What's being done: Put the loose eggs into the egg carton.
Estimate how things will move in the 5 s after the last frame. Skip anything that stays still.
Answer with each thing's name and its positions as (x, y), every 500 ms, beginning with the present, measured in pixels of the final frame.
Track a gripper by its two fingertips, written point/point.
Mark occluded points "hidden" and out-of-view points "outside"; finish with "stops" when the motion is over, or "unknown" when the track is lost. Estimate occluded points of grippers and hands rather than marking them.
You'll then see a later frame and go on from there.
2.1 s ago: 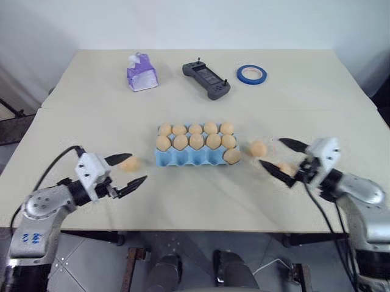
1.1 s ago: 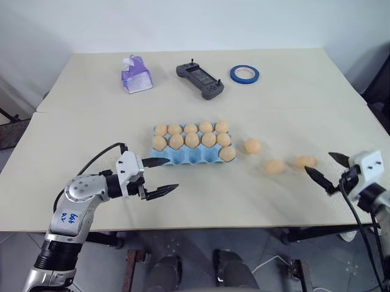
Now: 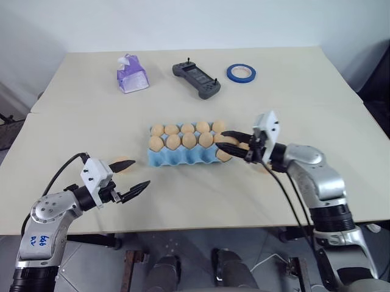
brown egg: (230, 142) (206, 154) (209, 155) (206, 155) (204, 155) (203, 155) (204, 155) (206, 155) (204, 155) (202, 155) (200, 154)
brown egg: (267, 165) hidden hidden (269, 165) (267, 163) (259, 158) (230, 157) (201, 156) (188, 155) (185, 155) (183, 155)
left gripper: (136, 161)/(151, 181) (135, 161)/(150, 180) (140, 158)/(154, 177) (151, 153)/(163, 173) (154, 158)/(166, 180) (144, 159)/(159, 179) (136, 160)/(152, 179) (128, 162)/(145, 178) (135, 155)/(152, 176) (140, 156)/(155, 176) (137, 162)/(154, 183)
right gripper: (221, 133)/(215, 144) (217, 132)/(204, 152) (255, 148)/(240, 168) (310, 182)/(287, 193) (281, 153)/(263, 168) (268, 151)/(255, 162) (263, 147)/(249, 163) (257, 144)/(243, 163) (308, 160)/(286, 174) (268, 127)/(250, 144) (242, 136)/(233, 145)

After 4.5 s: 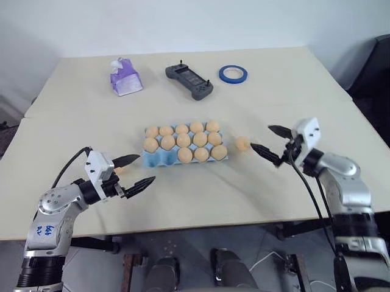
brown egg: (243, 144) (241, 144) hidden (239, 143) (241, 140) (213, 133) (171, 148) (167, 154) stops
brown egg: (116, 167) (115, 167) (115, 168) (113, 168) (113, 168) (111, 169) (113, 168) (112, 168) (113, 167) (115, 167) (125, 164)
left gripper: (140, 156)/(155, 176) (137, 162)/(154, 183) (119, 160)/(139, 178) (117, 162)/(138, 178) (125, 155)/(145, 172) (122, 163)/(142, 179) (112, 166)/(134, 181) (83, 176)/(109, 189) (70, 184)/(98, 194) (107, 163)/(129, 172) (126, 153)/(139, 158)
right gripper: (268, 127)/(250, 144) (242, 136)/(233, 145) (183, 122)/(176, 136) (238, 113)/(222, 131) (241, 132)/(227, 143) (208, 125)/(202, 135) (174, 140)/(168, 153) (218, 146)/(209, 166) (246, 154)/(237, 178) (238, 156)/(231, 183) (236, 154)/(227, 180)

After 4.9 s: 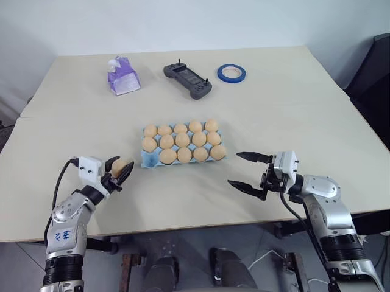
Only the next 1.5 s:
brown egg: (119, 168) (145, 151) (150, 154) (151, 158)
left gripper: (120, 156)/(134, 161) (149, 139)/(160, 148) (139, 147)/(153, 163) (126, 159)/(141, 180)
right gripper: (236, 154)/(227, 180) (238, 156)/(228, 181) (240, 156)/(229, 181) (244, 156)/(232, 181)

